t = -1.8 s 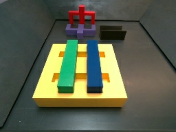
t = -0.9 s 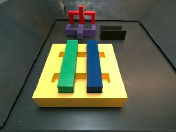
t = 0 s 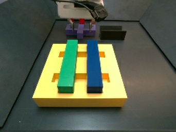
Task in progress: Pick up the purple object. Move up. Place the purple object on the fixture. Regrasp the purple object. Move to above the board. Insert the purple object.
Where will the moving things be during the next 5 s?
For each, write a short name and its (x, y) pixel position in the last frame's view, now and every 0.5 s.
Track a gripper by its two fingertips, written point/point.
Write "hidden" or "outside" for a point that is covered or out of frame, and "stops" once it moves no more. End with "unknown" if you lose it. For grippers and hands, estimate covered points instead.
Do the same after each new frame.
purple three-legged block: (81, 30) (81, 30) (82, 30) (83, 30) (83, 31) (83, 23) (90, 17) (96, 14) (103, 17) (109, 21) (114, 25)
robot gripper: (73, 31)/(90, 31) (75, 33)/(89, 33) (77, 34)/(87, 35) (78, 36)/(86, 36) (79, 36)/(86, 36) (78, 28)/(87, 29) (85, 21)/(94, 21) (92, 16)/(100, 17) (99, 18)/(107, 19) (106, 22)/(115, 22) (112, 25)/(120, 24)

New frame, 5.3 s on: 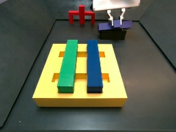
robot gripper: (113, 26)/(121, 25) (112, 24)/(124, 23) (110, 22)/(128, 21) (110, 21)/(129, 19) (109, 20)/(128, 19) (109, 21)/(128, 20) (110, 21)/(128, 20) (107, 25)/(125, 25) (107, 26)/(125, 25) (108, 26)/(124, 25) (109, 26)/(123, 25)

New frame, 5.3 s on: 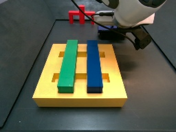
purple three-legged block: (114, 28) (114, 27) (113, 27) (116, 10) hidden hidden hidden hidden (84, 19) (83, 34) (82, 49)
robot gripper: (109, 26)/(123, 26) (111, 26)/(120, 26) (111, 26)/(119, 26) (114, 7)/(122, 7) outside outside outside outside (74, 4)/(94, 5) (74, 23)/(93, 23) (72, 41)/(91, 41)

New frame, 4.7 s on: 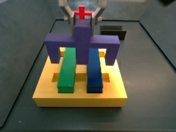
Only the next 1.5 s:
purple three-legged block: (83, 44) (81, 52) (80, 58) (79, 64)
robot gripper: (73, 35)/(92, 36) (72, 44)/(90, 45) (71, 51)/(88, 51) (70, 57)/(87, 57)

